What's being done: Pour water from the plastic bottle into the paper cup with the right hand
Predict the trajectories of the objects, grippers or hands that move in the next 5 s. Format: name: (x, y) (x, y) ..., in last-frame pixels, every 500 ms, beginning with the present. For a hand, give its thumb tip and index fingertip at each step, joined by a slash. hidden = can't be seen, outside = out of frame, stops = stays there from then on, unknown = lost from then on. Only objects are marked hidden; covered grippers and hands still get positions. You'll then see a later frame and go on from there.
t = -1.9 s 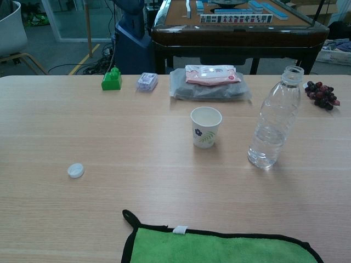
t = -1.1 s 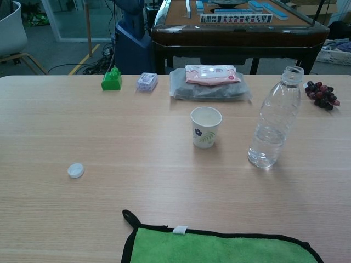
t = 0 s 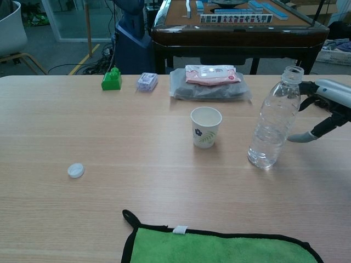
clear plastic bottle: (275, 120) (267, 120) (261, 122) (259, 122) (261, 113) (261, 90) (252, 81) (255, 84) (253, 86) (250, 88) (249, 87)
right robot hand: (287, 139)/(274, 94) (267, 148)/(253, 104) (258, 154)/(244, 112) (253, 155)/(242, 119) (254, 143)/(247, 109) (258, 120)/(251, 87) (258, 106)/(247, 77) (264, 102)/(250, 74) (272, 99)/(252, 77) (274, 94)/(250, 77) (274, 92)/(250, 77)

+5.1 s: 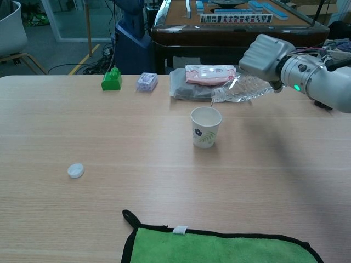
clear plastic bottle: (248, 87) (246, 88) (244, 89) (246, 89) (248, 93) (250, 93) (259, 88) (267, 92) (262, 100) stops
right robot hand: (274, 92)/(250, 77) (273, 92)/(247, 78) (272, 92)/(246, 79) (273, 91)/(246, 79) (269, 101)/(248, 83) (261, 112)/(248, 85) (258, 115)/(253, 87) (258, 120)/(257, 95) (255, 130)/(253, 102) (267, 132)/(261, 91) (301, 122)/(287, 67)

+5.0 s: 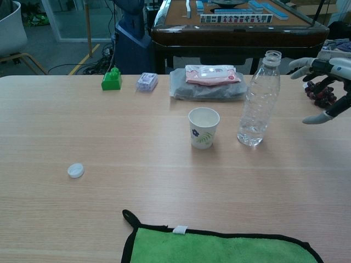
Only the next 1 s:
robot's right hand: (304, 101) outside outside

